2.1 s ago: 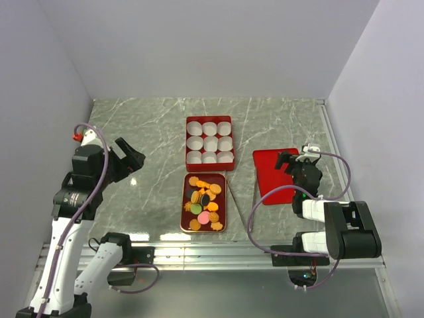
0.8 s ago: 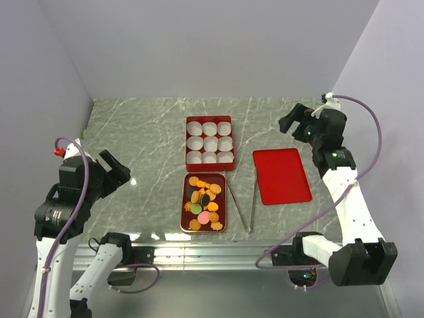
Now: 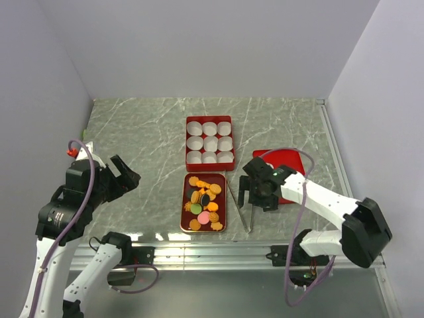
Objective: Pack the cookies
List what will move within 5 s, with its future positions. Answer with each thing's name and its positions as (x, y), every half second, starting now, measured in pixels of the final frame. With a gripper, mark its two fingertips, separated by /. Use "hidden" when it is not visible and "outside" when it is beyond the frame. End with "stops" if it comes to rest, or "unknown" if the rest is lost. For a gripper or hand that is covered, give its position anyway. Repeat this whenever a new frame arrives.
metal tongs: (244, 200) (244, 200) (242, 200) (242, 194) (248, 186) (246, 187) (234, 187) (221, 194) (209, 201) (209, 208) (210, 210)
robot's right gripper: (241, 206)/(263, 209) (236, 207)/(258, 209) (236, 205)/(255, 205) (239, 205)/(254, 205) (245, 188)/(261, 189) (244, 189)/(260, 190) (235, 190)/(240, 190) (215, 198)/(228, 196) (201, 205)/(215, 202) (205, 216)/(217, 213) (207, 218)/(217, 215)

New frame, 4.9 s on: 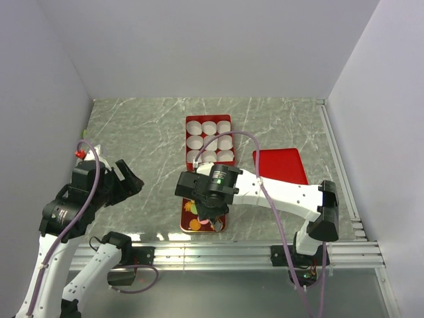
metal tongs: (209, 209) (211, 213) (210, 211) (208, 205) (224, 173) (229, 157) (230, 158) (227, 156) (226, 161) (217, 184) (208, 197)
robot's right gripper: (206, 217)/(217, 214) (211, 220)/(221, 217) (209, 220)/(218, 217) (212, 214)/(217, 212) (224, 181)/(229, 181) (230, 162)/(235, 162) (232, 166)/(237, 166) (224, 162)/(235, 163) (224, 162)/(237, 162) (215, 186)/(230, 184) (208, 201)/(219, 198)

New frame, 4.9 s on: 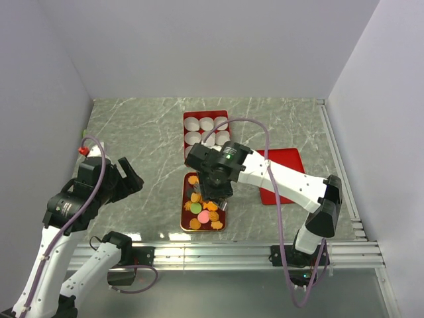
metal tongs: (209, 196) (205, 199) (205, 199) (201, 198) (199, 199) (201, 199) (205, 195) (207, 189) (206, 189) stops
round tan sandwich cookie: (195, 197) (195, 197) (195, 197) (194, 197) (191, 196) (189, 196) (187, 191) stops
robot's right gripper: (208, 201)/(219, 199) (203, 205)/(214, 202) (203, 205)/(214, 202) (199, 204)/(208, 202) (198, 204)/(204, 203) (202, 205)/(207, 204) (206, 198)/(210, 197) (204, 197)/(214, 194) (203, 195)/(216, 191) (199, 192)/(212, 188) (203, 192)/(210, 190)

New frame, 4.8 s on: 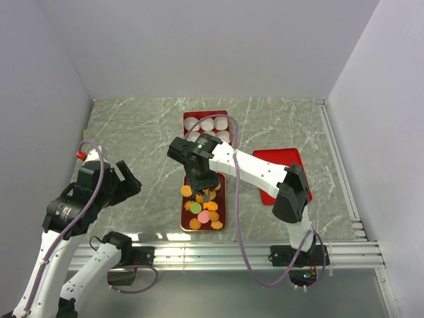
metal tongs: (201, 187) (208, 184) (211, 184) (207, 195) (206, 201) (207, 201) (211, 194) (219, 170) (227, 146) (229, 137) (228, 136)
orange swirl cookie: (201, 197) (201, 197) (201, 197) hidden hidden (201, 192) (204, 187) (213, 165) (222, 145) (223, 137) (221, 136)
robot's left gripper: (119, 193)/(140, 183) (119, 193)/(140, 184) (119, 193)/(140, 184) (119, 193)/(140, 184) (119, 195)/(139, 186) (119, 195)/(139, 186) (119, 196)/(139, 187) (121, 193)/(141, 184) (127, 179)/(149, 169) stops
robot's right gripper: (201, 193)/(211, 189) (204, 189)/(211, 187) (209, 189)/(223, 186) (201, 204)/(215, 199) (206, 208)/(213, 206) (206, 207)/(213, 205) (210, 204)/(216, 203) (221, 157)/(226, 157) (222, 144)/(227, 144) (229, 139)/(233, 139) (226, 138)/(230, 138)

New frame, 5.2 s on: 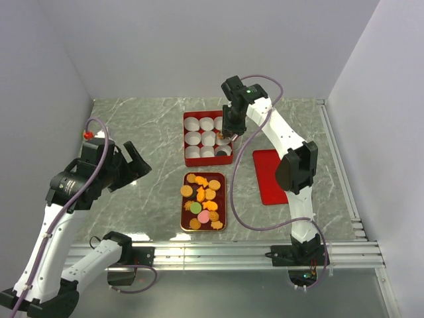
metal tongs: (228, 136) (229, 137) (230, 136) (205, 182) (196, 183) (194, 190) (194, 195) (198, 187) (215, 139) (227, 114) (225, 114)
round tan sandwich cookie: (187, 191) (187, 191) (187, 191) (187, 191) (187, 191) (187, 191) hidden (189, 183) (204, 133) (219, 109) (215, 112)
robot's left gripper: (128, 179)/(149, 168) (124, 179)/(145, 166) (114, 181)/(137, 168) (103, 181)/(129, 170) (102, 183)/(128, 172) (100, 183)/(126, 171) (100, 183)/(126, 171) (100, 183)/(126, 172) (101, 183)/(127, 172) (103, 182)/(129, 171) (104, 182)/(130, 171)
robot's right gripper: (225, 137)/(232, 138) (226, 139)/(235, 139) (225, 140)/(235, 140) (203, 186)/(213, 182) (194, 188)/(206, 182) (193, 196)/(205, 188) (195, 200)/(203, 194) (195, 193)/(202, 188) (218, 133)/(226, 133) (224, 117)/(231, 118) (223, 116)/(230, 118)

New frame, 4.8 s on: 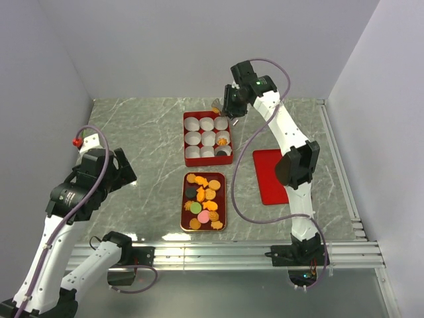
metal tongs: (225, 113) (225, 115) (227, 118) (224, 136) (220, 170) (218, 194) (216, 199) (215, 200) (213, 193) (219, 176) (223, 154)
round tan sandwich cookie: (216, 109) (212, 119) (211, 123) stops
orange fish-shaped cookie: (201, 194) (201, 194) (201, 194) (201, 194) (201, 194) (201, 194) (199, 192) (196, 188) (194, 182) (200, 162) (207, 141)
robot's right gripper: (223, 116)/(229, 117) (221, 119)/(232, 120) (224, 121)/(234, 123) (226, 132)/(237, 133) (220, 186)/(230, 183) (215, 201)/(225, 196) (214, 204)/(224, 199) (213, 204)/(221, 201) (211, 196)/(216, 195) (216, 180)/(221, 179) (225, 141)/(230, 141)

